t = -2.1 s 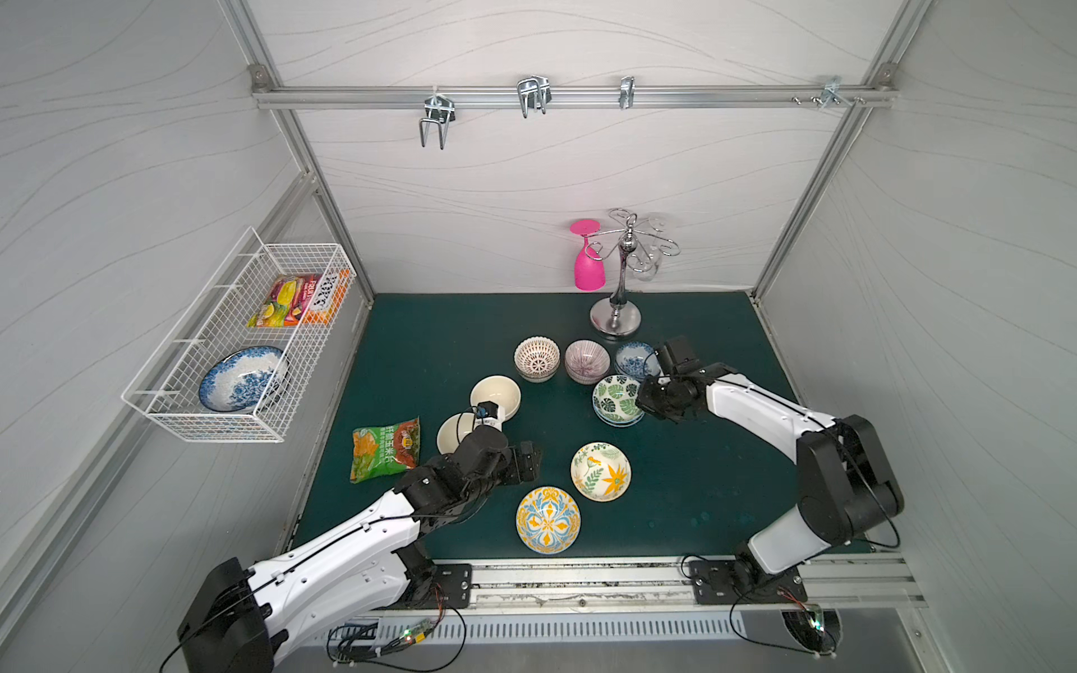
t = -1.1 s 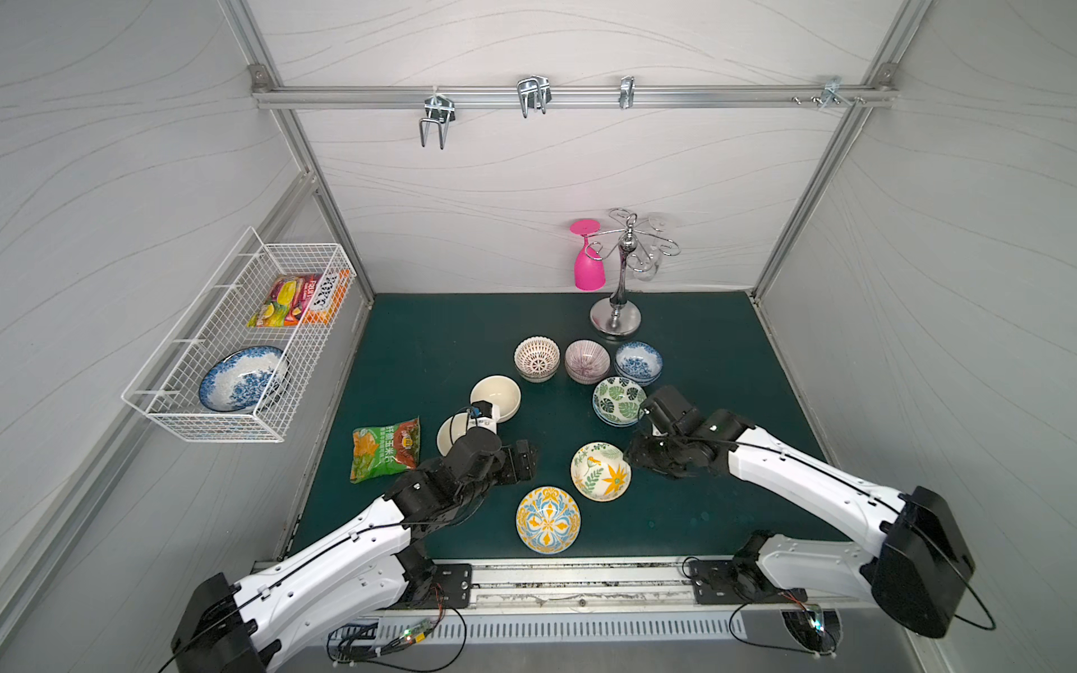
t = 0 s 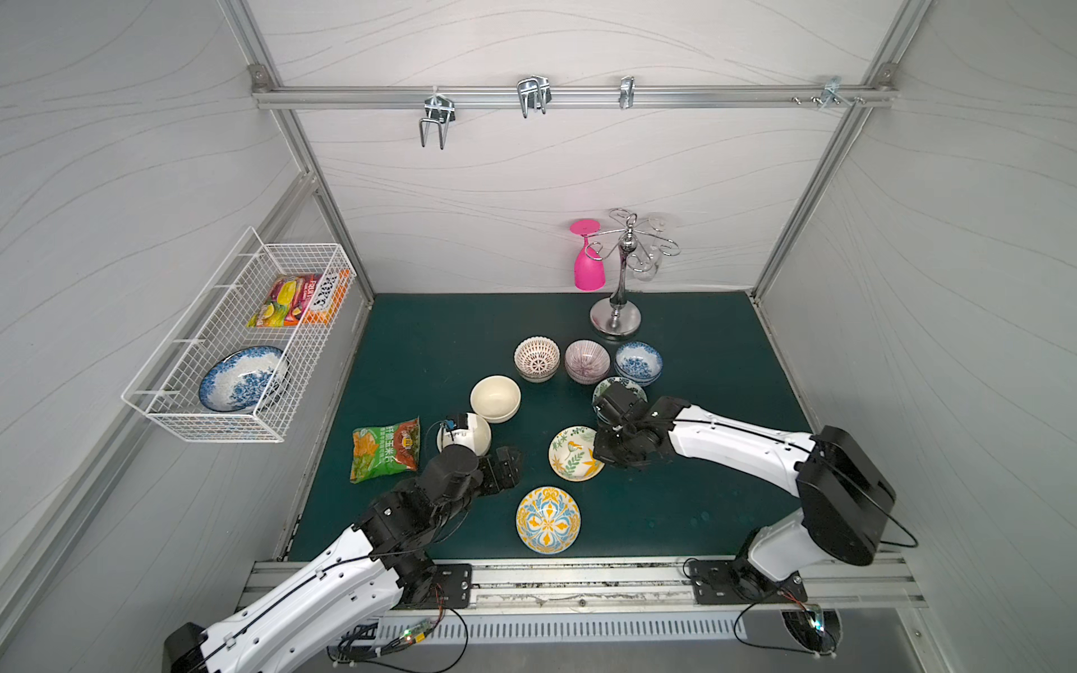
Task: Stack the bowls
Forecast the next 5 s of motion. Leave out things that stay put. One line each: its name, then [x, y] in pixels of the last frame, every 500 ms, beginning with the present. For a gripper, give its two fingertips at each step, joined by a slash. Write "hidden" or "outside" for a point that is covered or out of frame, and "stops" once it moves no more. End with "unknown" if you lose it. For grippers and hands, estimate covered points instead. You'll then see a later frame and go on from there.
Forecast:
white bowl with yellow flower and leaves: [577, 453] [564, 421] [560, 409] stops
yellow and blue patterned bowl: [549, 520] [549, 520] [549, 520] [549, 520] [549, 520] [549, 520] [549, 518] [550, 516] [549, 493] [565, 419] [565, 402]
robot's left gripper: [486, 459]/[522, 451] [481, 458]/[518, 450] [482, 459]/[520, 451] [484, 461]/[523, 452] [490, 495]/[523, 477] [501, 520]/[530, 511] [517, 517]/[534, 512] [524, 520]/[529, 519] [523, 502]/[526, 502] [541, 417]/[544, 416] [539, 408]/[542, 406]
robot's right gripper: [600, 459]/[602, 460] [585, 428]/[587, 429] [582, 416]/[584, 416] [568, 403]/[586, 411] [630, 409]/[667, 431] [646, 457]/[682, 481] [641, 449]/[680, 469] [645, 448]/[683, 469] [650, 446]/[687, 467] stops

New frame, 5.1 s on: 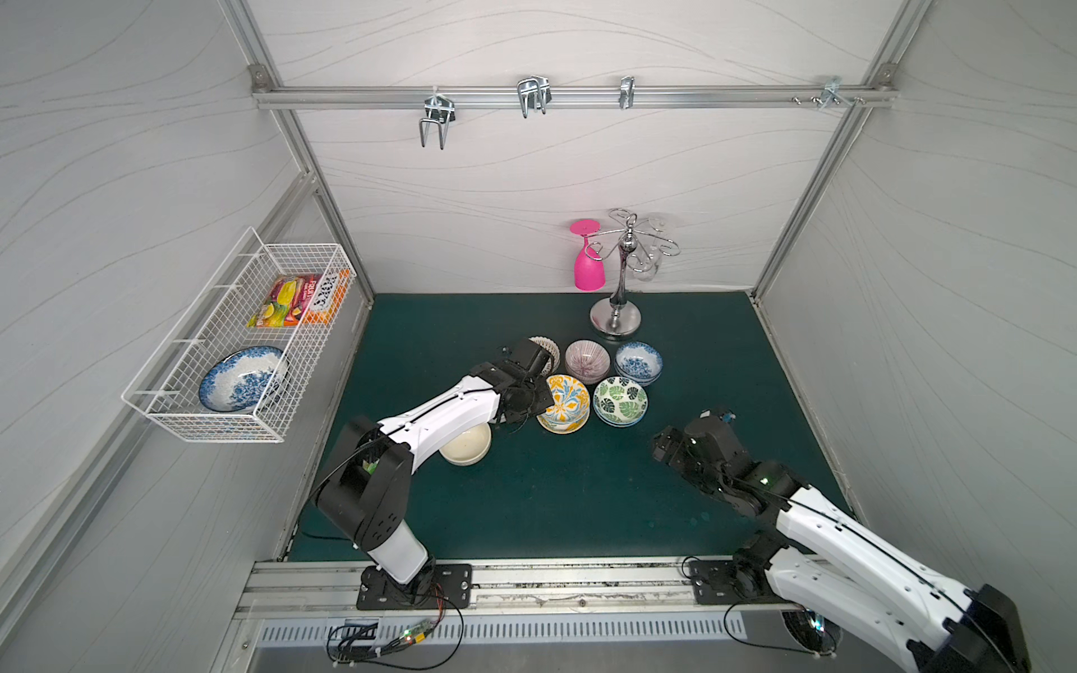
plain cream bowl: [495, 399] [495, 399] [495, 399] [495, 399] [495, 399] [495, 399] [495, 399] [495, 399] [498, 397] [507, 392] [525, 398]
robot's left gripper: [540, 406]/[543, 405] [543, 407]/[545, 406] [543, 408]/[546, 406] [536, 408]/[566, 394] [489, 417]/[528, 397] [425, 475]/[460, 445] stops
robot's right gripper: [652, 440]/[687, 464] [652, 440]/[685, 464] [651, 439]/[684, 464] [650, 441]/[683, 465] [647, 444]/[682, 465] [570, 408]/[606, 416] [524, 396]/[549, 399] [512, 399]/[530, 401] [515, 403]/[519, 403] [516, 398]/[518, 399] [552, 392]/[554, 393]

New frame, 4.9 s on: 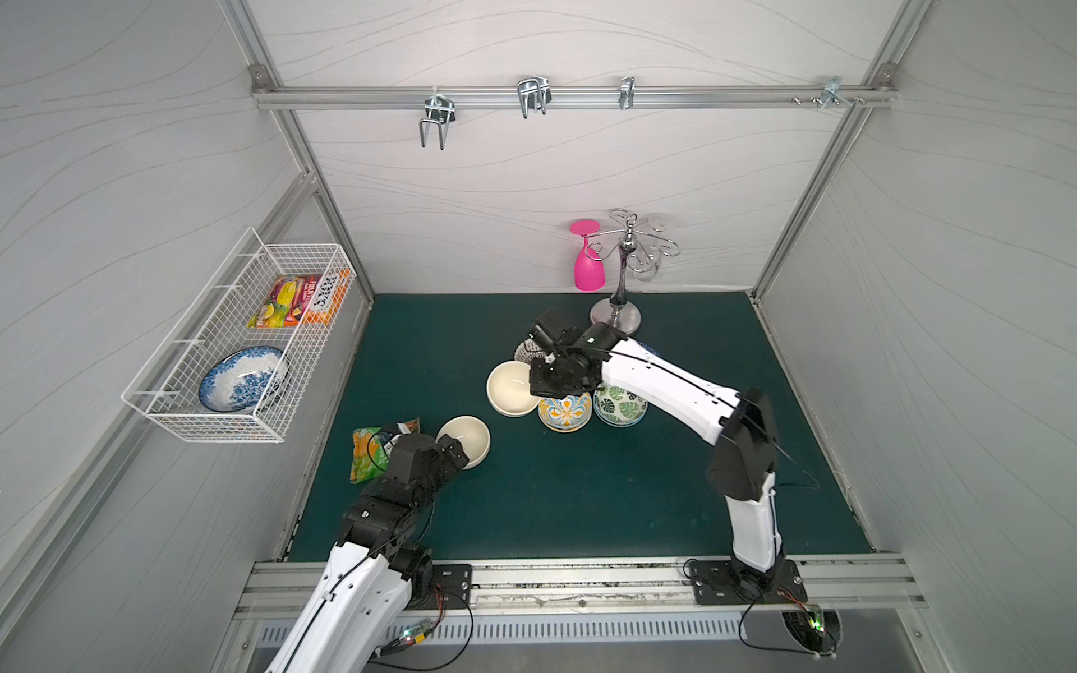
plain cream bowl: [513, 389] [574, 434] [603, 452] stops
plain cream bowl: [463, 442] [463, 442] [463, 442] [463, 442] [463, 442] [463, 442] [463, 447] [464, 454] [473, 456] [545, 436] [592, 437]
robot's left gripper: [426, 472]/[459, 443] [427, 475]/[459, 446] [427, 475]/[459, 446] [427, 475]/[458, 446] [427, 475]/[458, 447] [432, 483]/[456, 460] [443, 471]/[455, 460] [446, 472]/[448, 469] [450, 477]/[453, 475] [521, 442]/[525, 441] [568, 442]/[572, 440]
robot's right gripper: [538, 390]/[540, 391] [602, 429]/[604, 430] [632, 458]/[634, 458] [627, 456]/[629, 456] [611, 448]/[636, 451] [632, 436]/[669, 443] [649, 448]/[692, 458] [663, 452]/[705, 464] [664, 465]/[705, 477] [663, 475]/[703, 492] [660, 473]/[699, 490]

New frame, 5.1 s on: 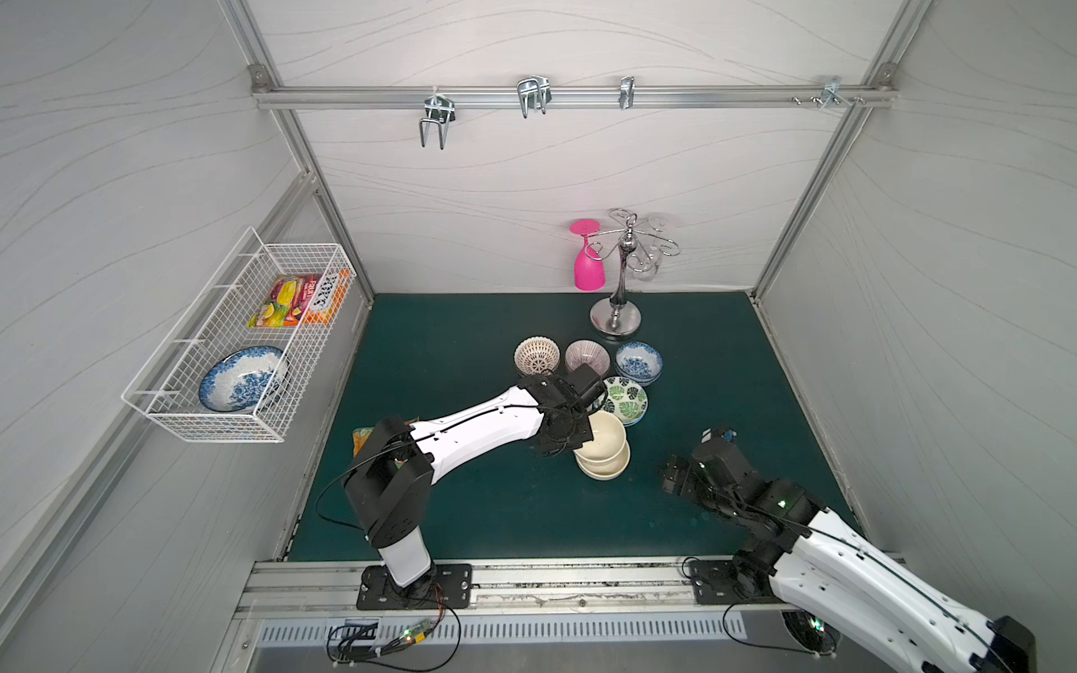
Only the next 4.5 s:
robot's left gripper: [572, 444]/[575, 443] [579, 452]/[582, 451] [578, 449]/[584, 448] [556, 439]/[600, 432] [503, 417]/[552, 413] [406, 408]/[455, 396] [388, 403]/[434, 393] [406, 392]/[447, 386] [419, 388]/[459, 385] [419, 387]/[459, 384]
robot's right gripper: [660, 471]/[699, 488] [660, 471]/[698, 489] [659, 471]/[697, 489] [663, 466]/[702, 483] [668, 434]/[713, 448] [700, 402]/[747, 416] [729, 398]/[775, 416] [713, 395]/[757, 405] [697, 388]/[737, 394] [695, 380]/[735, 384]

